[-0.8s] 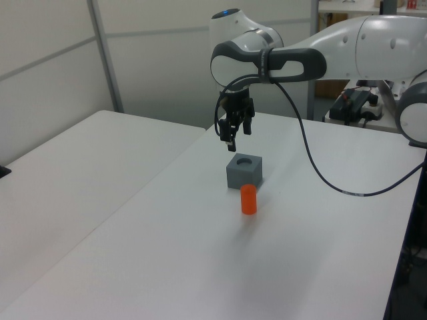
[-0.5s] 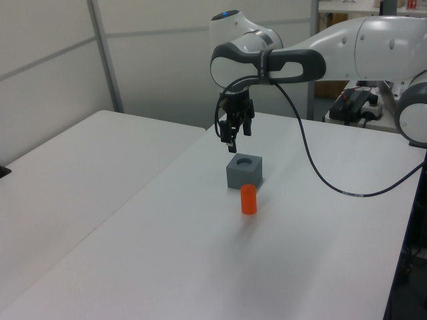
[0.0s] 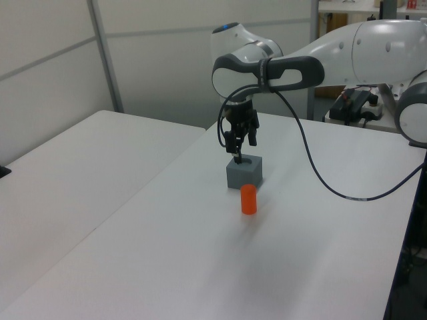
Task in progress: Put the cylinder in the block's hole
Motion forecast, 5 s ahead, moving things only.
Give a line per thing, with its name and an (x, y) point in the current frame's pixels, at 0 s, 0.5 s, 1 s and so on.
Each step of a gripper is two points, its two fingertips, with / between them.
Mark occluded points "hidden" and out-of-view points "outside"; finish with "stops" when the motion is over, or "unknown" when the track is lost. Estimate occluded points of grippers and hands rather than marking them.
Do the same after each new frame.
orange cylinder: (249, 199) (249, 199) (249, 199) (248, 200) (246, 182) (246, 153) (250, 149) (247, 151) (246, 153) stops
gripper: (253, 147)/(240, 162) (257, 162)/(245, 179) (254, 181)/(243, 198) (250, 189)/(242, 204) (243, 180)/(237, 190) (249, 140)/(240, 147) (254, 139)/(245, 146) (250, 140)/(242, 147) (248, 144)/(240, 150) (250, 132)/(234, 144) (259, 122)/(244, 134)

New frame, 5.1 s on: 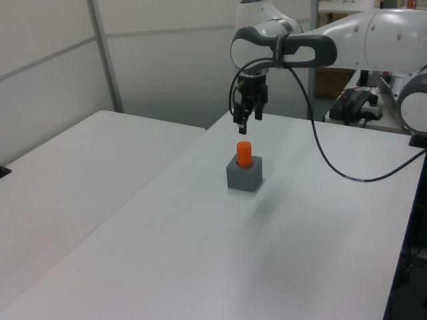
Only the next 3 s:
gripper: (258, 120)/(243, 134) (246, 129)/(234, 145) stops

